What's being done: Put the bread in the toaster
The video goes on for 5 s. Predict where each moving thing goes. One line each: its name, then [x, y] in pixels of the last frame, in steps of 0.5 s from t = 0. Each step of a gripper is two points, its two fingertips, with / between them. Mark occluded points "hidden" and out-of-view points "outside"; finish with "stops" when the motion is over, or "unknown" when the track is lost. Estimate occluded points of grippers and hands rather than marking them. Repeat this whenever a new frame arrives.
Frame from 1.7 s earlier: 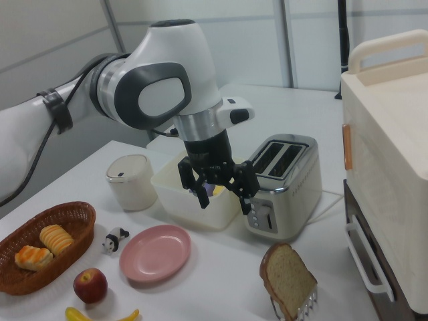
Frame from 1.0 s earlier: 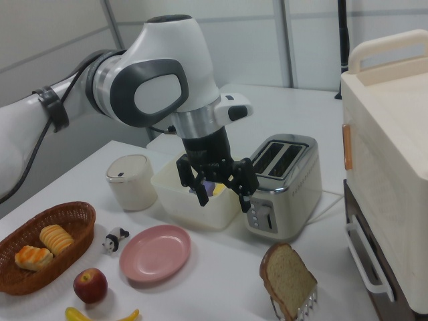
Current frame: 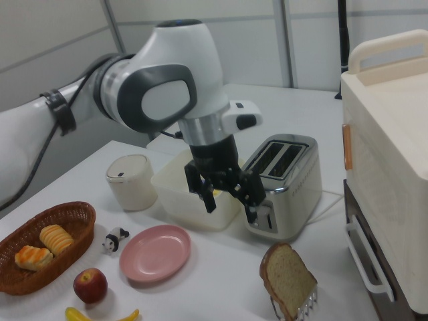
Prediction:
gripper: [252, 218]/[214, 210] [258, 240]/[221, 230] [260, 247]/[223, 236] [271, 248]/[234, 237] [276, 249]/[241, 238] [274, 253]/[240, 241] [281, 257]/[251, 247] [274, 259]/[262, 254] [272, 258]/[265, 256] [272, 256]/[268, 255] [274, 251]/[271, 250]

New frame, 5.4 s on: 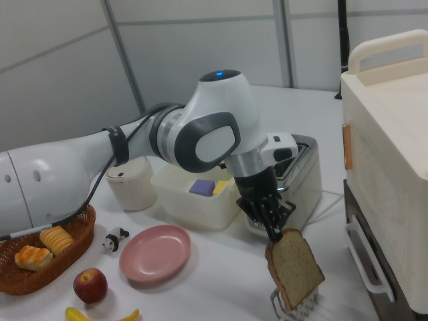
slice of bread: [294, 268] [291, 274] [288, 279] [286, 283] [287, 279] [288, 274] [290, 266] [291, 222] [291, 177] [292, 135] [283, 143]
gripper: [279, 239]/[276, 238] [284, 210]/[281, 209] [291, 221]/[272, 216] [288, 247]/[254, 237] [282, 267]/[254, 261] [275, 267]/[270, 267] [282, 253]/[278, 252] [284, 218]/[280, 217] [289, 173]/[285, 171] [279, 132]/[276, 130] [264, 126]/[261, 125]

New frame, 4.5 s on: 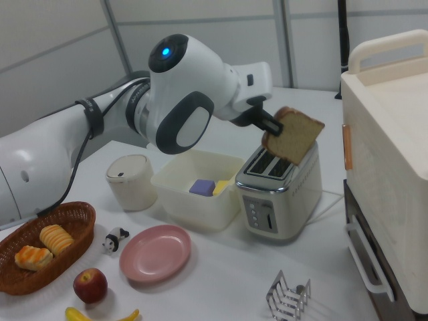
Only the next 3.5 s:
slice of bread: [292, 135] [283, 142] [275, 149] [278, 154] [282, 159] [284, 162] stops
gripper: [279, 133]/[276, 131] [264, 126]/[261, 124] [262, 146]/[258, 145] [254, 156]/[251, 155] [259, 161]/[247, 156] [261, 159]/[248, 153] [267, 161]/[237, 150] [256, 184]/[221, 171]

